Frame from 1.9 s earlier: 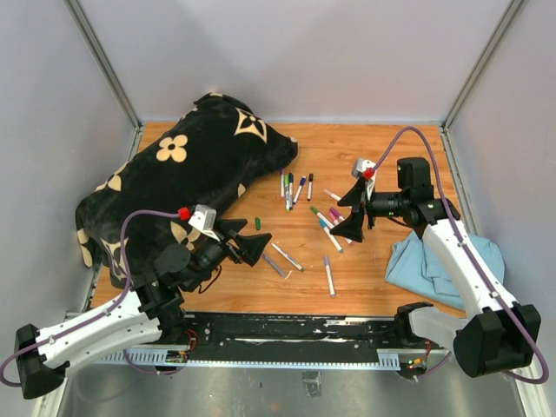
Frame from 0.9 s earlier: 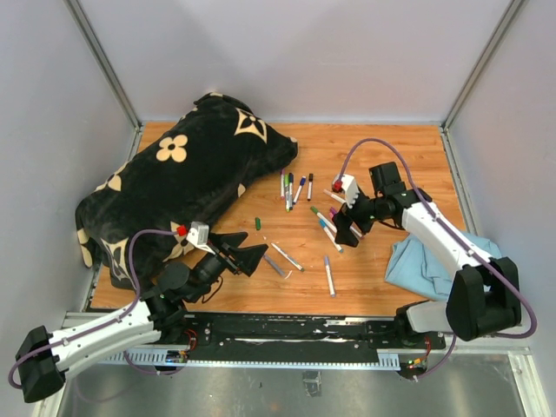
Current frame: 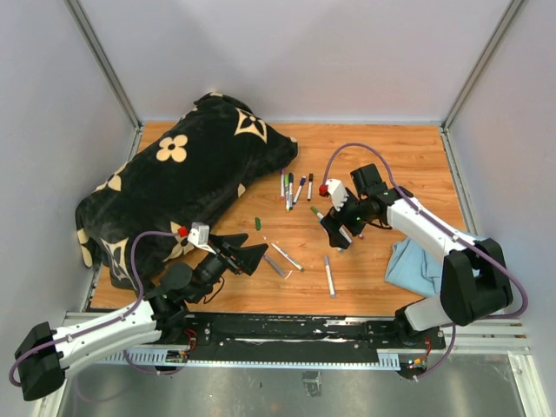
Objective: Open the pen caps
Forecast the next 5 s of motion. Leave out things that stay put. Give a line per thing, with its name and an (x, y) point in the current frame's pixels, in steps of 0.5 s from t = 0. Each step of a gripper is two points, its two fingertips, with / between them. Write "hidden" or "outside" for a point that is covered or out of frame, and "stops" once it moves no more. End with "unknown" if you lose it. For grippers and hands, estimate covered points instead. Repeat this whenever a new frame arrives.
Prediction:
white marker with light blue end: (332, 237) (332, 237) (332, 237) (332, 237) (332, 237) (331, 237) (327, 238) (326, 238) (325, 239) (322, 234) (321, 230)
light blue pen cap: (322, 223) hidden hidden (322, 223) hidden hidden (313, 228) (312, 229) (311, 229) (308, 224) (307, 218)
robot's left gripper: (248, 234)/(267, 243) (247, 235)/(266, 243) (247, 236)/(266, 244) (247, 236)/(265, 243) (245, 235)/(264, 242) (245, 236)/(264, 243) (247, 238)/(265, 244) (251, 238)/(268, 245) (254, 239)/(270, 246) (260, 236)/(274, 242) (265, 234)/(276, 239)
robot's right gripper: (331, 244)/(345, 223) (327, 242)/(344, 222) (325, 235)/(343, 217) (327, 233)/(336, 225) (330, 239)/(336, 233) (331, 243)/(334, 238) (330, 242)/(331, 240) (329, 243)/(331, 239) (329, 243)/(330, 241) (325, 239)/(327, 237) (323, 234)/(324, 231)

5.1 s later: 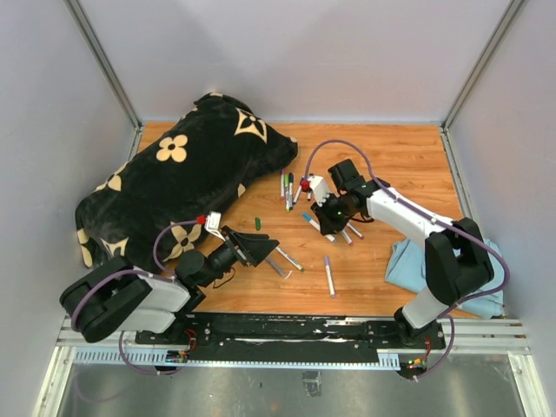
white marker with light blue end: (321, 228) (317, 225) (315, 225) (312, 225) (310, 229) (303, 242) (296, 247) stops
robot's left gripper: (268, 235)/(278, 240) (282, 227)/(291, 232) (295, 215)/(303, 216) (302, 208)/(306, 207) (305, 211)/(306, 211) (294, 224)/(295, 225) (286, 228)/(287, 229) stops
robot's right gripper: (323, 232)/(324, 230) (320, 230)/(321, 228) (316, 227)/(318, 225) (314, 229)/(315, 227) (312, 232)/(314, 228) (308, 244)/(311, 227) (308, 249)/(309, 231) (306, 248)/(306, 230) (304, 247)/(306, 230) (300, 246)/(305, 229) (291, 257)/(293, 243)

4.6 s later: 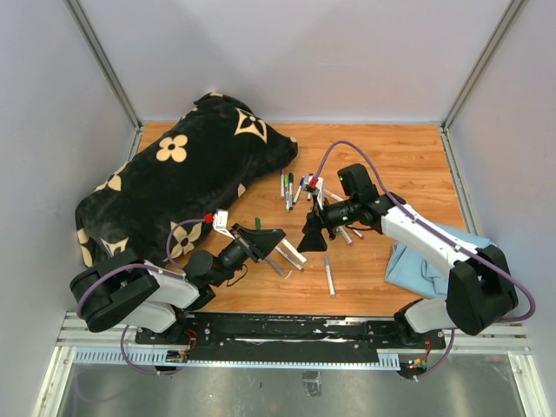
robot's left gripper: (283, 231)/(284, 231) (285, 230)/(285, 231) (287, 230)/(287, 231) (281, 225)/(282, 226) (235, 182)/(237, 182) (250, 209)/(251, 209) (253, 217)/(255, 217) (259, 225)/(260, 225) (268, 225)/(269, 225) (271, 223)/(273, 222) (274, 222)/(276, 222)
robot's right gripper: (298, 249)/(302, 232) (291, 255)/(292, 246) (290, 257)/(291, 250) (285, 252)/(286, 250) (290, 259)/(291, 256) (302, 256)/(304, 254) (297, 252)/(300, 249) (295, 254)/(301, 247) (306, 237)/(312, 224) (314, 233)/(319, 220) (314, 233)/(320, 220)

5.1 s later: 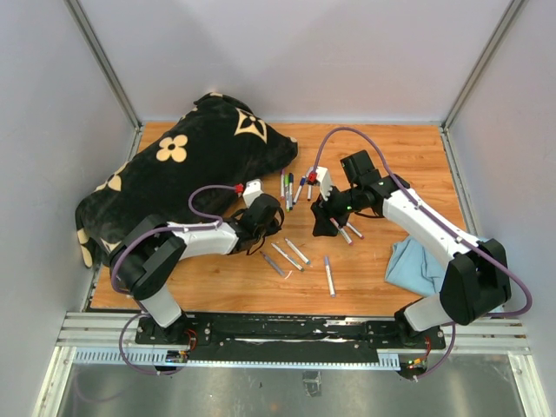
white marker with lavender end: (329, 277) (329, 277) (329, 277) (329, 277) (329, 277) (329, 277) (329, 277) (330, 277) (334, 276) (339, 272) (342, 269)
robot's left gripper: (274, 221)/(276, 221) (270, 221)/(272, 220) (264, 222)/(271, 220) (262, 215)/(272, 212) (263, 223)/(276, 222) (257, 232)/(276, 236) (249, 234)/(268, 240) stops
robot's right gripper: (314, 233)/(320, 220) (314, 234)/(320, 220) (314, 234)/(320, 220) (317, 230)/(323, 216) (322, 227)/(328, 210) (332, 260)/(338, 237) (331, 280)/(336, 257) (328, 284)/(333, 262) (330, 278)/(333, 265) (335, 271)/(337, 263) (338, 271)/(339, 267)

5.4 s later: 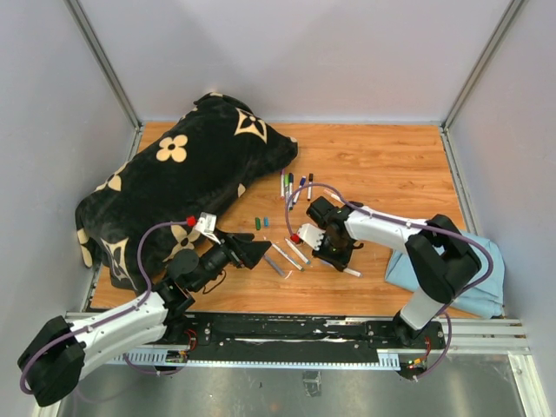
white marker with lavender end: (342, 268) (340, 258) (333, 248) (327, 240) (323, 239) (321, 239) (321, 239) (320, 240) (318, 241) (316, 241) (320, 245)
lavender pen cap: (326, 262) (325, 248) (319, 236) (315, 227) (311, 226) (309, 225) (308, 225) hidden hidden hidden (265, 182)
robot's left gripper: (254, 235)/(270, 241) (261, 239)/(275, 246) (268, 234)/(281, 241) (275, 229)/(287, 236) (285, 224)/(297, 233) (297, 217)/(309, 229) (308, 220)/(314, 225) (314, 222)/(315, 222) (312, 224)/(313, 224) (302, 217)/(302, 218) (263, 175)/(264, 175)
robot's right gripper: (340, 269)/(341, 266) (336, 257)/(337, 254) (330, 250)/(332, 247) (323, 239)/(324, 236) (320, 238)/(321, 236) (318, 239)/(319, 236) (317, 239)/(318, 237) (316, 242)/(318, 234) (313, 246)/(316, 235) (308, 237)/(309, 236) (315, 245)/(316, 244)

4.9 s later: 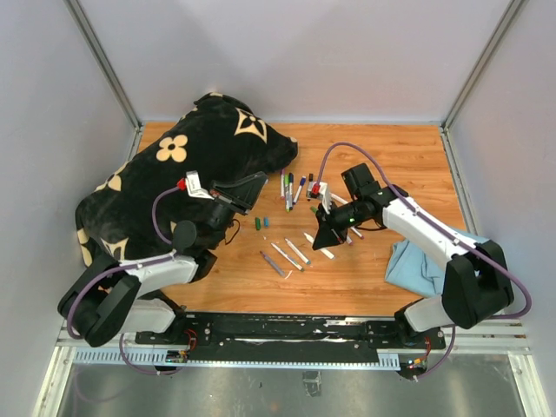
lavender pen cap: (265, 182) hidden hidden hidden hidden hidden (277, 217) stops
robot's left gripper: (264, 173)/(264, 174) (262, 203)/(264, 203) (263, 218)/(265, 217) (275, 213)/(277, 213) (274, 216)/(276, 215) (270, 216)/(278, 214) (271, 206)/(279, 204) (251, 219)/(270, 220) (252, 222)/(272, 230) (254, 228)/(271, 240) (255, 232)/(271, 242)
robot's right gripper: (314, 246)/(314, 244) (319, 243)/(320, 242) (307, 243)/(308, 242) (306, 244)/(309, 241) (304, 240)/(310, 236) (304, 230)/(311, 221) (313, 220)/(319, 209) (327, 214)/(333, 201) (330, 216)/(340, 194) (328, 220)/(340, 194) (335, 225)/(351, 203)

